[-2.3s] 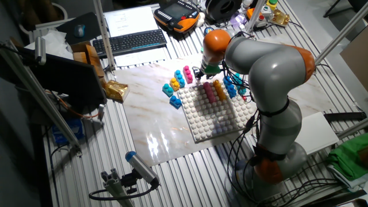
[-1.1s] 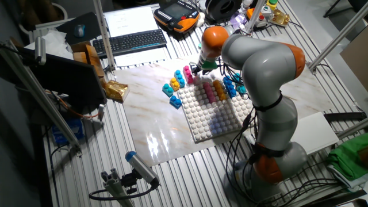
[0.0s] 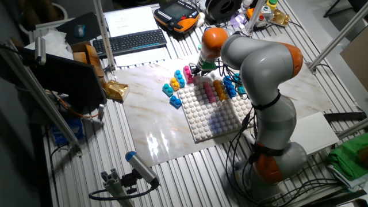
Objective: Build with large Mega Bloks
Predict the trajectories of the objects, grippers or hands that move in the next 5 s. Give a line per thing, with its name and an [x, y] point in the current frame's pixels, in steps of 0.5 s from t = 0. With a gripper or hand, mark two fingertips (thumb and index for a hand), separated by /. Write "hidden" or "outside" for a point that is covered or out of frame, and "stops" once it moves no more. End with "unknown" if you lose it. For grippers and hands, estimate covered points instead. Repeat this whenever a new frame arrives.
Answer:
white toy block: [198, 72] [198, 72] [198, 74] [199, 77] [199, 79] [198, 79] [197, 83] [198, 89] [200, 94] stops
robot gripper: [194, 73]/[201, 71] [195, 73]/[201, 71] [195, 75]/[201, 73] [196, 77]/[201, 75] [196, 79]/[202, 77] [196, 79]/[201, 78] [194, 83]/[200, 81] [195, 89]/[202, 87] [197, 94]/[203, 92] stops

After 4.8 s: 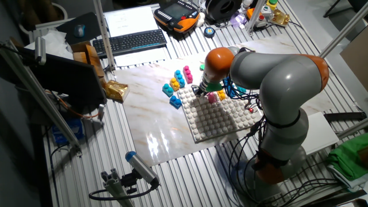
robot gripper: [197, 95]/[203, 93] [197, 95]/[203, 94] [197, 96]/[203, 94] [196, 96]/[203, 94] [196, 96]/[203, 94] [196, 96]/[203, 94] [195, 96]/[203, 94] [196, 94]/[204, 93] [198, 90]/[206, 88] [203, 85]/[211, 83] [204, 85]/[212, 83]

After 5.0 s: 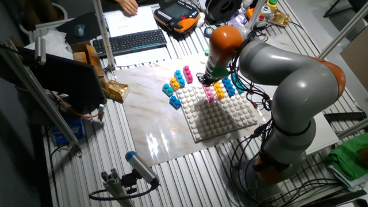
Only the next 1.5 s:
human hand: [124, 11]/[130, 16] [128, 27]/[134, 33] [133, 33]/[141, 37] [136, 35]/[143, 37]

